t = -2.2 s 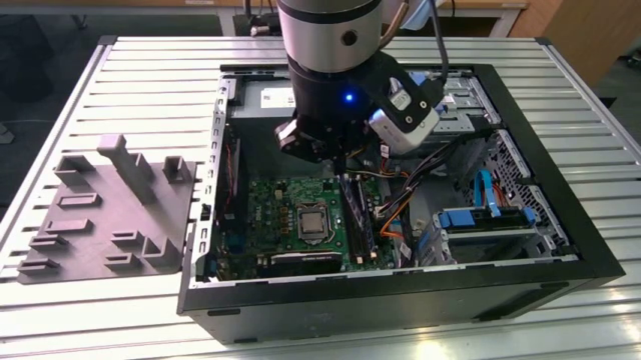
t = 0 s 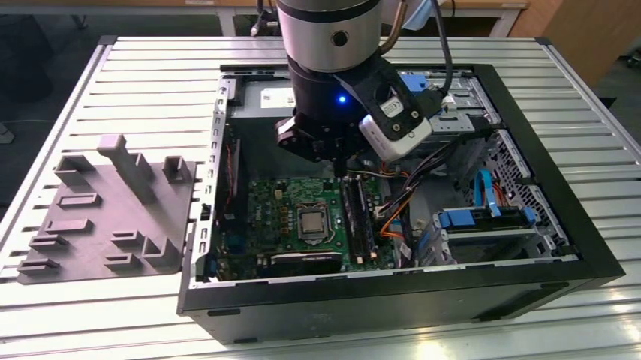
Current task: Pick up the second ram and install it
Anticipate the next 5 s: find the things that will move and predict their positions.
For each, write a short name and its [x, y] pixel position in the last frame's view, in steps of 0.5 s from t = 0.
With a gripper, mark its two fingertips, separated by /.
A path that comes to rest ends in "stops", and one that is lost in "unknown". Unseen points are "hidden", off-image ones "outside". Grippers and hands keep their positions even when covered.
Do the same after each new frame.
RAM stick: [342, 191] [339, 191] [336, 191] [333, 191] [330, 191] stops
gripper: [340, 169]/[339, 169] [340, 169]/[339, 169] [337, 169]/[335, 169] [331, 170]/[330, 170] [326, 170]/[325, 170] stops

